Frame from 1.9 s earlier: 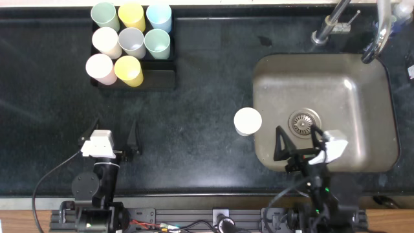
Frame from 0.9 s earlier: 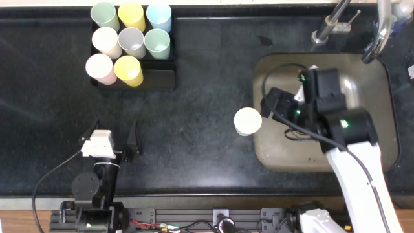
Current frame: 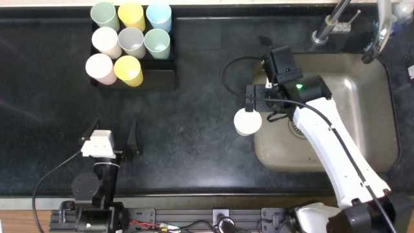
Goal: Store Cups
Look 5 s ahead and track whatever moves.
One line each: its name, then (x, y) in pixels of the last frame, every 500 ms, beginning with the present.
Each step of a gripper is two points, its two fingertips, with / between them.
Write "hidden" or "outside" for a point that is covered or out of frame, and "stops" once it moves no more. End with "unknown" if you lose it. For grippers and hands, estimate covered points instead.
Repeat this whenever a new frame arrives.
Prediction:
white plastic cup: (248, 122) (248, 122) (249, 122) (242, 106) (214, 81) (179, 78) (167, 79) (162, 80) (169, 71) (167, 69) (166, 71)
robot's right gripper: (250, 100)/(283, 99) (247, 117)/(279, 114) (261, 122)/(265, 121) (251, 106)/(252, 106) (226, 81)/(226, 81) (189, 81)/(190, 80) (173, 70)/(174, 70) (173, 79)/(173, 79) (180, 69)/(180, 69) (177, 66)/(177, 66) (177, 70)/(178, 70)

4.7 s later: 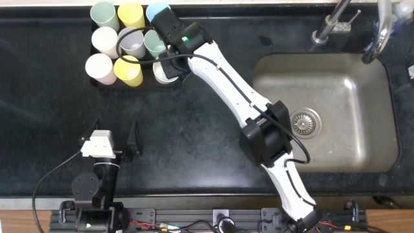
white plastic cup: (167, 70) (166, 71) (164, 76) (162, 75) (159, 74) stops
robot's right gripper: (177, 68)/(177, 68) (176, 69)/(176, 69) (174, 74)/(174, 74) (172, 75)/(177, 73) (162, 81)/(188, 69) (162, 81)/(189, 69) (164, 75)/(192, 62) (174, 68)/(205, 55) (232, 28)/(274, 25) (304, 96)/(337, 108) (295, 104)/(328, 112)

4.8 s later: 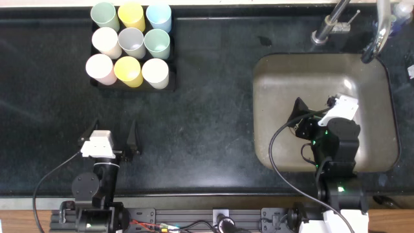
robot's right gripper: (298, 99)/(332, 108) (292, 106)/(325, 113) (288, 108)/(320, 115) (284, 110)/(314, 117) (283, 110)/(313, 117) (283, 110)/(313, 116) (279, 131)/(309, 136) (278, 144)/(308, 149) (276, 137)/(306, 140) (278, 133)/(308, 136) (279, 129)/(310, 132)

